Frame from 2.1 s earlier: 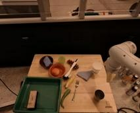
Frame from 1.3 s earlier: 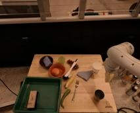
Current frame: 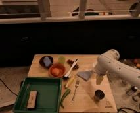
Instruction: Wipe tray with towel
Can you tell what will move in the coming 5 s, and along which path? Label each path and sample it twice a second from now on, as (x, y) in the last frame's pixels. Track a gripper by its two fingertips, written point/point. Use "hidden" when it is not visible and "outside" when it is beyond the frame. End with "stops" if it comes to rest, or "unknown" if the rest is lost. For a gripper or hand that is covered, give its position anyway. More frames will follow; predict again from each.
robot's right gripper: (98, 85)/(95, 70) (96, 85)/(94, 71) (95, 85)/(93, 71) (94, 85)/(93, 71) (94, 85)/(92, 71) (93, 85)/(92, 71) (92, 85)/(91, 71) (91, 85)/(89, 71) (90, 84)/(87, 71) (89, 83)/(86, 70) (88, 83)/(84, 71)

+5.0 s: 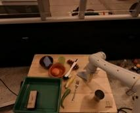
grey folded towel: (85, 75) (84, 74) (83, 73) (82, 72) (82, 72) (81, 71) (79, 70) (76, 72) (73, 73) (69, 75) (66, 77)
robot's right gripper: (88, 83)/(84, 71) (87, 81)/(84, 73) (86, 77)/(86, 76) (85, 75)/(85, 75) (84, 74)/(84, 73) (82, 73)/(82, 72) (79, 73)/(79, 72) (77, 73)/(77, 72) (73, 74)/(73, 73) (70, 75)/(70, 74) (67, 75)/(66, 74)

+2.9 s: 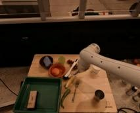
grey folded towel: (80, 70) (77, 71) (73, 73) (70, 75) (67, 76) (63, 78) (60, 79) (56, 81) (53, 83) (50, 84) (46, 86)
robot's right gripper: (80, 73)/(79, 72) (77, 73)/(77, 72) (74, 74)/(74, 73) (71, 74)/(71, 74) (67, 75)/(67, 74) (62, 76)/(62, 75) (58, 77)/(57, 76) (55, 78)/(53, 77) (51, 80)/(50, 80) (49, 83)/(48, 82) (48, 86)/(46, 85)

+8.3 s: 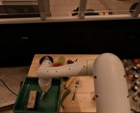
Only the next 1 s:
grey folded towel: (44, 93) (45, 93) (46, 90)
robot's right gripper: (44, 93)/(44, 93) (46, 93)/(45, 92) (47, 91)/(46, 90)

